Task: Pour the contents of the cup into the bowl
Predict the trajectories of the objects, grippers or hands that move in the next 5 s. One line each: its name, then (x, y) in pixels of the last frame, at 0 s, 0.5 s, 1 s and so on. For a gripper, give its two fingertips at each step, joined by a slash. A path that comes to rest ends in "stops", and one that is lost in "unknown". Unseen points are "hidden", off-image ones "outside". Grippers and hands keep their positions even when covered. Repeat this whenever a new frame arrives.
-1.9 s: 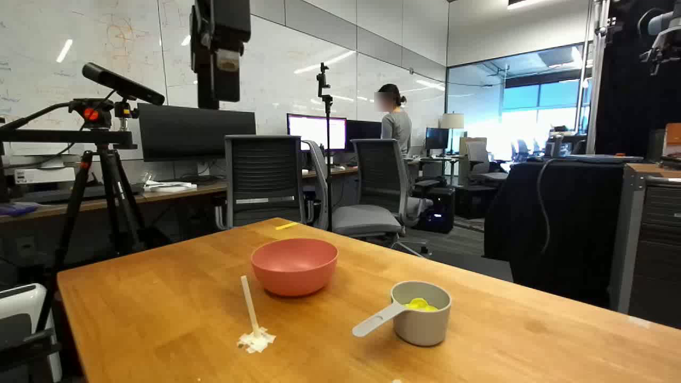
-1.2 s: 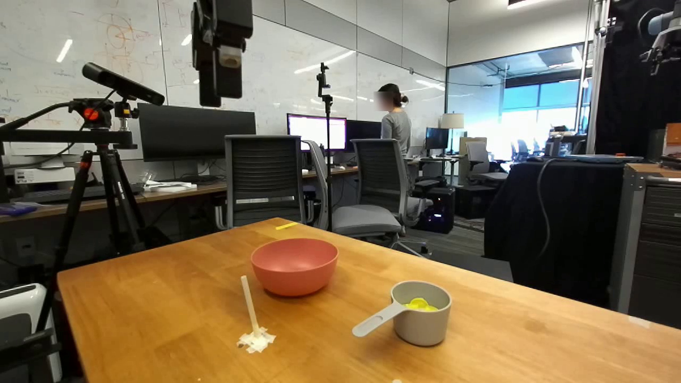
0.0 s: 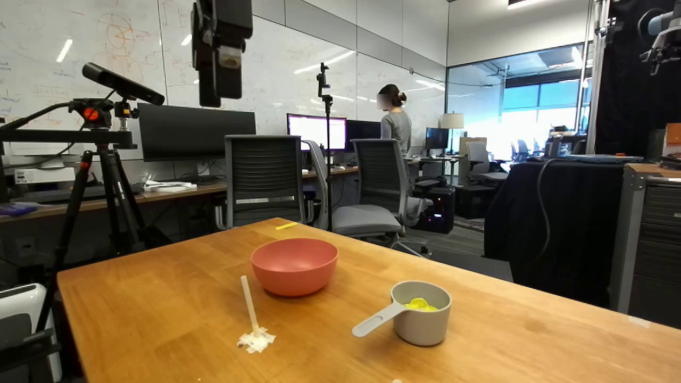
gripper: (230, 97)/(212, 107) (259, 105)/(239, 113) (325, 100)/(303, 105) (378, 100)/(348, 105) (410, 136)/(371, 138) (410, 186)/(368, 180) (397, 237)/(355, 221) (415, 275)/(366, 253) (413, 318)/(361, 289) (407, 344)/(355, 312) (400, 332)/(350, 304)

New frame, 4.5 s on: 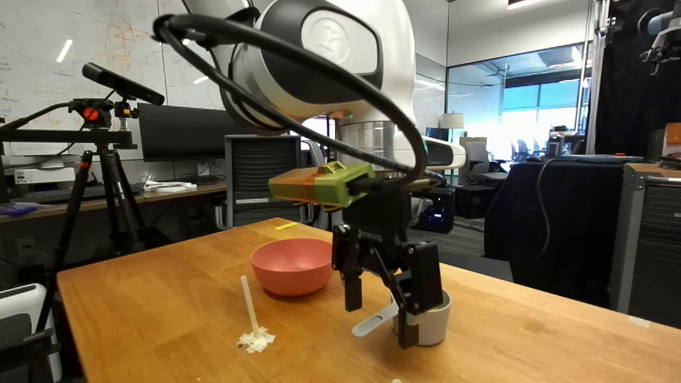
gripper: (408, 343)/(355, 311) (400, 333)/(350, 305) (396, 337)/(347, 309) (393, 349)/(344, 318) (399, 345)/(349, 316) (400, 346)/(352, 318) (386, 345)/(360, 329) (383, 340)/(367, 331) (381, 338)/(370, 332) (381, 338)/(370, 331) (377, 328)/(367, 323)

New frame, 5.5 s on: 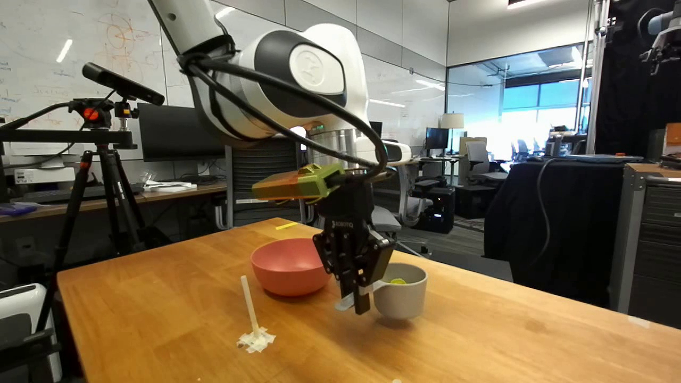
grey measuring cup: (393, 292) (374, 274) (355, 257) (343, 245) (336, 238) (323, 245) (316, 247) (325, 235) (337, 224) (331, 231) (333, 223)
gripper: (363, 311)/(352, 307) (340, 289)/(329, 287) (323, 274)/(312, 273) (311, 259)/(301, 259) (306, 248)/(297, 250) (289, 256)/(281, 259) (280, 260)/(272, 264) (289, 240)/(283, 244) (306, 239)/(301, 245) (299, 248)/(294, 255) (298, 236)/(294, 244)

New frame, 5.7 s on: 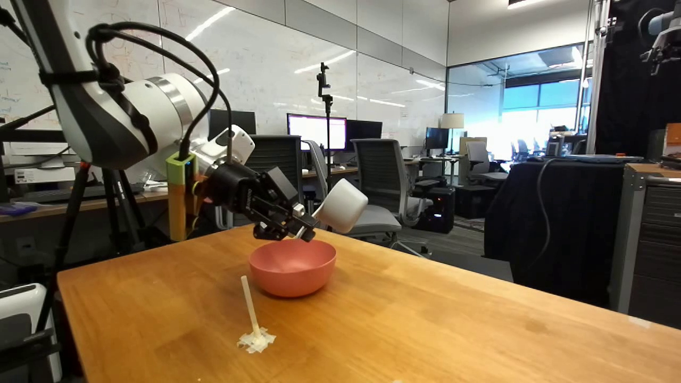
grey measuring cup: (335, 210) (335, 212) (332, 211) (329, 208) (327, 204) (327, 200) (327, 196) (325, 192) (323, 189) (322, 182) (320, 178)
gripper: (315, 225)/(312, 234) (320, 226)/(318, 237) (312, 232)/(310, 242) (315, 225)/(313, 235) (316, 222)/(315, 233) (317, 219)/(317, 229) (317, 211)/(318, 222) (317, 206)/(319, 217) (314, 202)/(317, 213) (314, 195)/(318, 206) (314, 189)/(318, 200)

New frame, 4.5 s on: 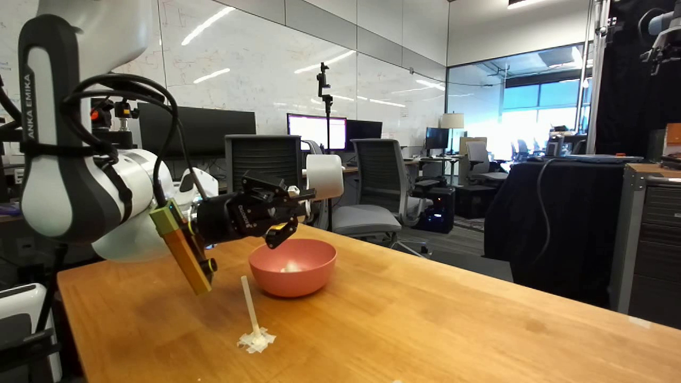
grey measuring cup: (322, 182) (320, 177) (318, 173) (318, 173) (320, 174) (324, 187) (340, 195) (359, 202) (376, 213) (372, 237) (358, 236)
gripper: (314, 194)/(318, 205) (314, 188)/(318, 199) (312, 183)/(317, 194) (312, 182)/(316, 193) (314, 183)/(319, 194) (318, 194)/(321, 205) (325, 226)/(324, 236) (324, 230)/(320, 238) (345, 235)/(338, 239) (327, 264)/(319, 262) (323, 250)/(315, 247)

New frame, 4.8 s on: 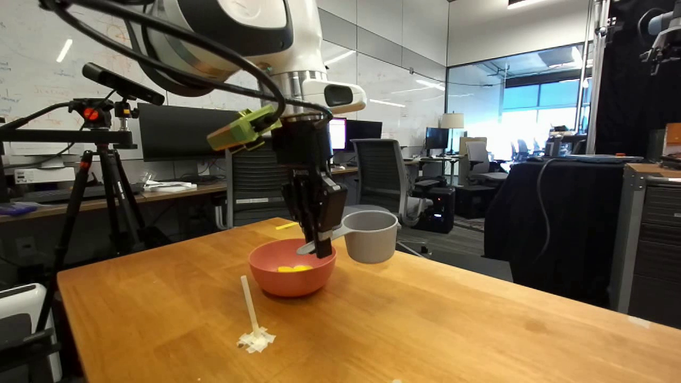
grey measuring cup: (363, 237) (350, 235) (346, 253) (347, 263) (356, 278) (363, 293) (366, 303) stops
gripper: (324, 256)/(316, 252) (315, 253)/(307, 250) (310, 272)/(302, 268) (312, 285)/(303, 280) (321, 303)/(312, 297) (325, 316)/(316, 310) (337, 322)/(319, 310) (352, 316)/(314, 293) (356, 277)/(317, 260) (334, 259)/(297, 244) (319, 262)/(282, 246)

